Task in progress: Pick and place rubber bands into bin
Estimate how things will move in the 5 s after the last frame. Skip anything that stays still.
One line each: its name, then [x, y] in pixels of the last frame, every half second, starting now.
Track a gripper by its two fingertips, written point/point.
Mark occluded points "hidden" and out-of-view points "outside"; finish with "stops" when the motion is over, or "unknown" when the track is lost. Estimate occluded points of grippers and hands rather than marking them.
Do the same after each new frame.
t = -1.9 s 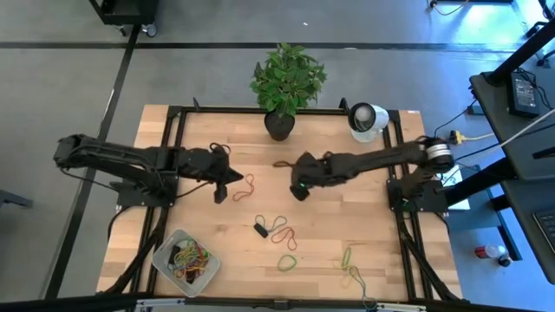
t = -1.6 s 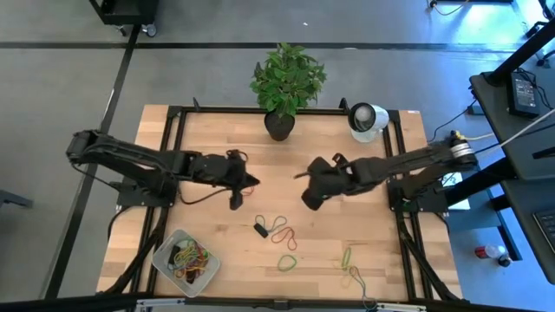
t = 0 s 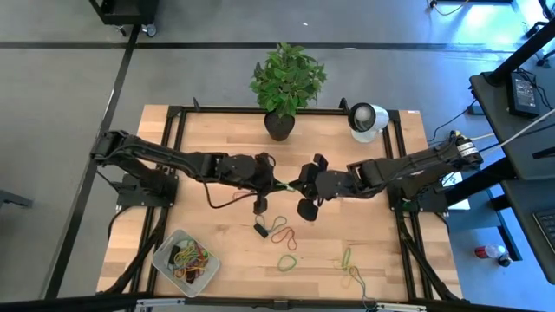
green rubber band: [285, 185] [249, 184] hidden [204, 256] [200, 257] [195, 258] [191, 259] stops
robot's left gripper: [287, 188]/[287, 188] [254, 182]/[254, 182] [222, 213]/[222, 213] [186, 250]/[186, 250] [181, 259]/[183, 260] [179, 254]/[186, 258] [217, 203]/[219, 205] [249, 185]/[249, 185] [248, 184]/[248, 184] [242, 183]/[242, 183] [241, 188]/[241, 188]
robot's right gripper: [290, 187]/[290, 186] [306, 189]/[309, 181] [334, 203]/[334, 201] [338, 201]/[338, 201] [339, 206]/[340, 206] [339, 206]/[340, 205] [336, 201]/[336, 201] [324, 201]/[324, 201] [343, 241]/[345, 241] [352, 254]/[357, 253] [348, 254]/[348, 254]

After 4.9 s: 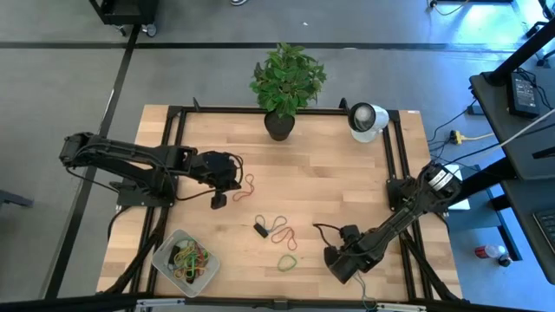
light green rubber band: hidden hidden hidden [258, 181] [252, 182] [250, 186] [248, 189] hidden hidden hidden hidden
robot's left gripper: [241, 188]/[241, 188] [254, 183]/[254, 186] [265, 175]/[261, 190] [264, 180]/[260, 196] [264, 181]/[261, 192] [261, 188]/[261, 189] [248, 191]/[248, 191] [239, 208]/[239, 208] [205, 245]/[205, 245] [190, 261]/[190, 261] [182, 264]/[189, 268]
robot's right gripper: [349, 255]/[351, 255] [339, 227]/[339, 227] [298, 195]/[298, 194] [253, 177]/[253, 177] [253, 178]/[253, 178] [260, 180]/[262, 176] [316, 191]/[319, 187] [338, 218]/[338, 218] stops

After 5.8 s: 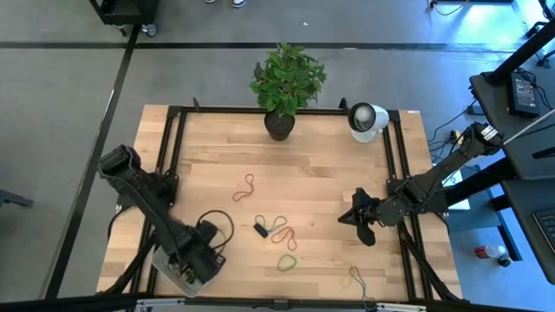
red rubber band: [245, 188] [245, 188] [245, 188] [246, 189] [252, 191] [259, 193] [263, 194] hidden [196, 258] stops
robot's left gripper: [199, 252]/[206, 257] [229, 216]/[233, 221] [252, 190]/[255, 194] [245, 194]/[247, 199] [247, 195]/[248, 196] [261, 187]/[261, 187] [255, 196]/[255, 196] [196, 245]/[196, 245] [173, 263]/[173, 263] [176, 263]/[183, 267] [212, 231]/[219, 236]
robot's right gripper: [339, 222]/[339, 221] [335, 213]/[335, 212] [332, 209]/[332, 208] [330, 203]/[330, 202] stops

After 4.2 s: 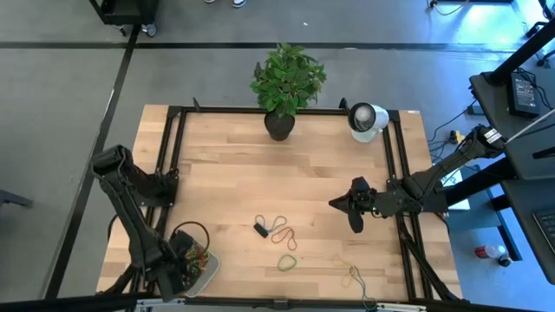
robot's left gripper: [176, 266]/[178, 267] [185, 256]/[194, 261] [224, 215]/[230, 219] [253, 205]/[253, 205] [240, 207]/[240, 207] [231, 194]/[231, 194] [227, 194]/[227, 194] [228, 195]/[228, 195] [228, 196]/[228, 196] [239, 192]/[238, 196] [258, 194]/[257, 205]
robot's right gripper: [329, 204]/[329, 204] [329, 204]/[329, 204] [329, 204]/[330, 204] [328, 206]/[328, 206] [303, 220]/[303, 220] [275, 226]/[276, 223] [262, 234]/[266, 227] [260, 240]/[263, 233] [262, 237]/[263, 237] [282, 214]/[282, 214] [288, 201]/[288, 201]

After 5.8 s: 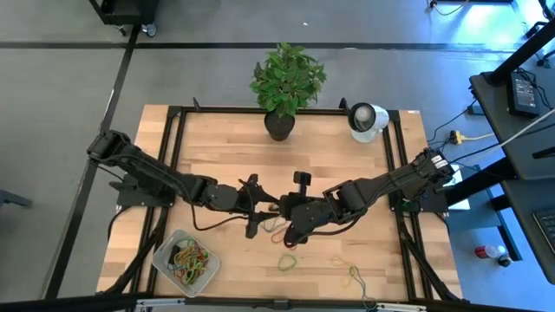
wide black band: [275, 207] [277, 207] [275, 207] [265, 208] [235, 217] hidden hidden hidden [196, 253] stops
robot's left gripper: [280, 203]/[280, 215] [279, 210]/[279, 215] [279, 213]/[279, 213] [266, 207]/[266, 207] [235, 216]/[235, 216] [192, 250]/[192, 250] [188, 272]/[189, 272] [184, 269]/[191, 275] [215, 235]/[219, 241] [250, 198]/[250, 198] [239, 195]/[239, 195]
robot's right gripper: [278, 204]/[278, 204] [277, 205]/[277, 204] [281, 205]/[282, 201] [316, 204]/[319, 195] [335, 216]/[335, 215] [337, 214]/[337, 213] [338, 219]/[338, 218] [339, 221]/[339, 221] [339, 221]/[339, 221] [327, 217]/[327, 217] [307, 220]/[308, 219]

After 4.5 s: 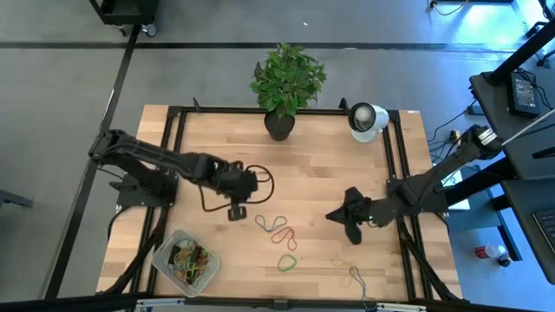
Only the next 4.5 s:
robot's left gripper: [250, 198]/[250, 198] [239, 195]/[239, 195] [229, 190]/[229, 190] stops
robot's right gripper: [327, 217]/[327, 217] [307, 220]/[308, 219] [282, 216]/[283, 213] [283, 221]/[285, 218] [284, 221]/[284, 220] [282, 218]/[283, 216] [284, 218]/[288, 211] [282, 220]/[286, 214] [286, 220]/[287, 220] [282, 217]/[282, 217]

